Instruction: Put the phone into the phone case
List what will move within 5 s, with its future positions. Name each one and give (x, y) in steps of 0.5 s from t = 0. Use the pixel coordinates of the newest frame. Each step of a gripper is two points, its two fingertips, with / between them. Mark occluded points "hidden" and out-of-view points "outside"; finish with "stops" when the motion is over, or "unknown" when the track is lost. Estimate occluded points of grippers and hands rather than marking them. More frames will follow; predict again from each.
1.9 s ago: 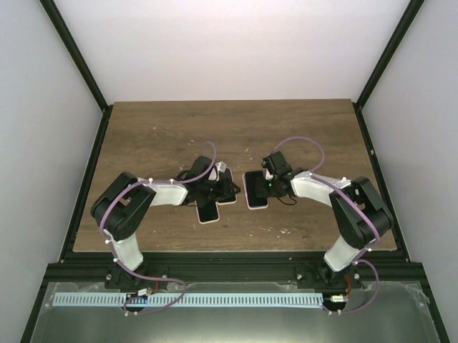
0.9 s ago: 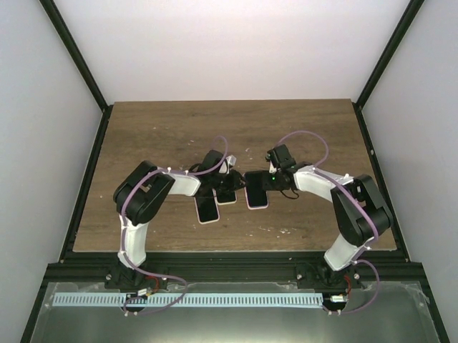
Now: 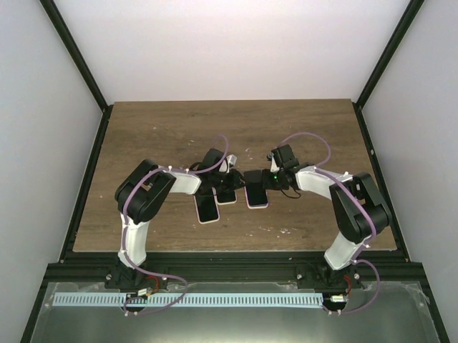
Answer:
black-screen phone: (255, 188) (255, 189) (255, 189) (252, 188) (248, 187) (247, 187) (247, 187) (249, 184) (244, 173) (239, 173) (236, 180)
pink phone case: (256, 190) (256, 190) (255, 190) (252, 190) (249, 189) (248, 188) (248, 188) (249, 185) (244, 174) (239, 173) (236, 181)
robot's left gripper: (245, 184)/(248, 182) (245, 186)/(250, 185) (244, 188)/(249, 187) (242, 190)/(245, 189) (239, 187)/(242, 186) (239, 187)/(242, 186) (238, 187)/(242, 187) (237, 173)/(245, 171) (224, 176)/(231, 173) (232, 172)/(233, 172) (232, 179)/(232, 179)
robot's right gripper: (261, 183)/(263, 183) (259, 184)/(267, 185) (257, 192)/(267, 194) (255, 190)/(262, 194) (252, 186)/(257, 192) (250, 185)/(254, 192) (251, 188)/(253, 191) (254, 188)/(255, 189) (252, 175)/(252, 175) (245, 178)/(245, 178) (248, 176)/(249, 172)

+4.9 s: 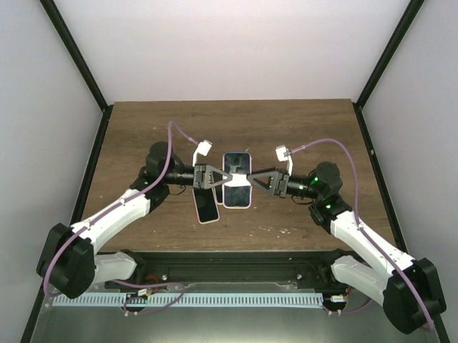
black-screen phone: (237, 179) (234, 187) (234, 190) (234, 190) (235, 194) (238, 199) (238, 198) (235, 195) (235, 185) (236, 180) (237, 179)
pink phone case: (237, 180) (234, 187) (234, 190) (234, 190) (235, 194) (238, 199) (238, 197) (235, 195) (235, 185) (236, 180) (237, 179)
robot's left gripper: (232, 177)/(232, 178) (229, 186)/(229, 187) (230, 183)/(230, 186) (234, 180)/(234, 180) (234, 174)/(235, 178) (229, 180)/(229, 184) (228, 180)/(228, 181) (227, 177)/(227, 178) (228, 183)/(229, 186) (231, 192)/(232, 194) (232, 194)/(232, 194)
robot's right gripper: (248, 178)/(248, 175) (242, 168)/(242, 166) (242, 170)/(242, 170) (242, 172)/(242, 171) (243, 176)/(243, 175) (246, 182)/(245, 181) (244, 181)/(244, 180) (243, 177)/(243, 176) (247, 167)/(247, 166) (250, 160)/(250, 160) (252, 162)/(254, 160)

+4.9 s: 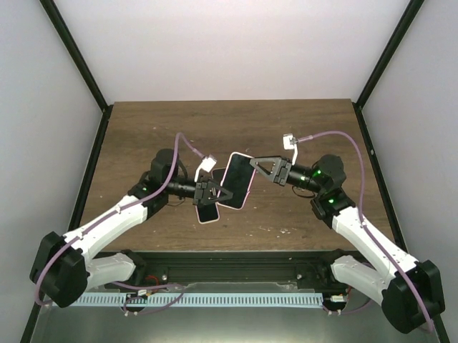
black-screen phone: (237, 181) (240, 165) (241, 159) (242, 155) (243, 156) (243, 160) (244, 166) (250, 173) (255, 186) stops
pink phone case: (237, 181) (240, 165) (241, 159) (242, 155) (243, 156) (243, 160) (244, 166) (250, 173) (255, 187) stops
robot's left gripper: (232, 194)/(232, 195) (237, 178)/(237, 178) (240, 169)/(240, 169) (241, 170)/(242, 170) (241, 170)/(241, 171) (241, 175)/(241, 175) (236, 179)/(239, 181) (211, 175)/(226, 182) (192, 177)/(212, 183) (187, 178)/(207, 183) (174, 171)/(197, 172)
robot's right gripper: (251, 160)/(253, 159) (251, 182)/(254, 182) (246, 184)/(247, 185) (247, 181)/(247, 182) (247, 181)/(247, 181) (248, 180)/(248, 181) (248, 182)/(249, 183) (258, 185)/(259, 186) (261, 196)/(262, 197) (260, 191)/(268, 195) (265, 170)/(283, 176)

